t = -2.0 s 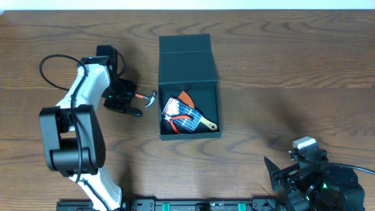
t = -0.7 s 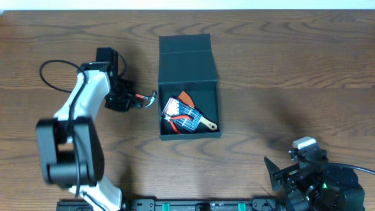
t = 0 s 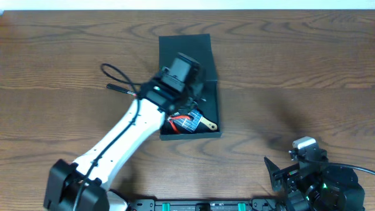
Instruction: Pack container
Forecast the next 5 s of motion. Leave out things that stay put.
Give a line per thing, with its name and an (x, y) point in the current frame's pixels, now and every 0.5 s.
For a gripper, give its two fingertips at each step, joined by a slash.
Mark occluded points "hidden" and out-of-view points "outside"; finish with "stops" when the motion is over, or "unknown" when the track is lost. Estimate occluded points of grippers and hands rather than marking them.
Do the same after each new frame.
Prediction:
black and yellow screwdriver: (190, 95) (195, 100) (200, 104) stops
robot's left gripper: (201, 94)/(202, 92) (209, 111)/(209, 109) (207, 115)/(209, 112) (203, 113)/(210, 99) (155, 104)/(160, 79) (111, 94)/(119, 69) (123, 107)/(132, 86) (129, 104)/(137, 85) (132, 105)/(138, 89) (136, 98)/(137, 96) (135, 97)/(136, 96)

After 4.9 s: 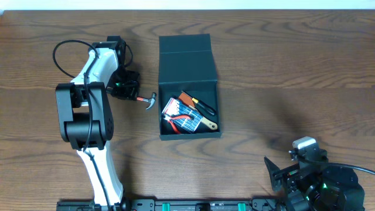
small claw hammer: (132, 97) (123, 83) (138, 75) (189, 87) (190, 98) (192, 103) (193, 108) stops
robot's left gripper: (136, 97)/(136, 97) (126, 81)/(126, 81) (143, 71)/(143, 70) (196, 86)/(196, 86) (196, 100)/(196, 100) (199, 109)/(199, 109) (200, 120)/(206, 107) (198, 108)/(207, 90) (150, 89)/(182, 75) (126, 103)/(162, 96) (126, 108)/(162, 101)

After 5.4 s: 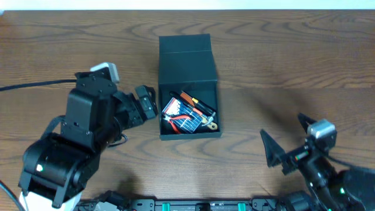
dark green box with hinged lid: (189, 87) (189, 87) (189, 87) (189, 87) (189, 87) (189, 87) (189, 84) (188, 81) (187, 76) (187, 84) (187, 97)
robot's left gripper: (123, 101)/(159, 92) (119, 72)/(149, 59) (120, 69)/(128, 62) (126, 69)/(126, 69) (143, 74)/(143, 74) (161, 75)/(161, 75) (162, 71)/(162, 71) (162, 69)/(162, 69) (162, 64)/(162, 63) (159, 58)/(159, 58) (161, 61)/(162, 61)
robot's right gripper: (262, 131)/(295, 114) (231, 98)/(258, 88) (239, 91)/(252, 91) (241, 75)/(241, 75) (228, 74)/(228, 74) (217, 74)/(217, 74) (210, 68)/(210, 68) (208, 62)/(208, 62) (207, 57)/(207, 57) (208, 48)/(208, 48) (206, 51)/(206, 51)

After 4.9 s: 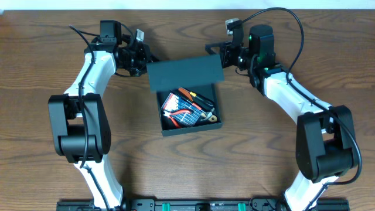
dark green box with hinged lid: (187, 94) (188, 102) stops
robot's left gripper: (162, 61)/(163, 61) (152, 64)/(153, 64) (136, 73)/(159, 65) (129, 82)/(156, 78) (112, 116)/(147, 121) (114, 160)/(149, 168) (114, 167)/(149, 175) (108, 161)/(144, 168) (96, 134)/(133, 139) (106, 142)/(138, 145) (106, 145)/(137, 145)
robot's right gripper: (205, 48)/(205, 48) (215, 64)/(215, 64) (216, 72)/(240, 69) (228, 99)/(252, 87) (257, 150)/(286, 123) (268, 190)/(297, 161) stops

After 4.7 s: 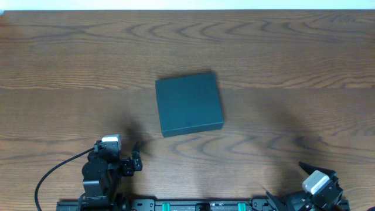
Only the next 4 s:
robot's right gripper: (268, 192)/(297, 164) (268, 192)/(297, 164) (268, 192)/(297, 164) (265, 157)/(297, 139) (262, 143)/(291, 137) (263, 142)/(291, 140) stops

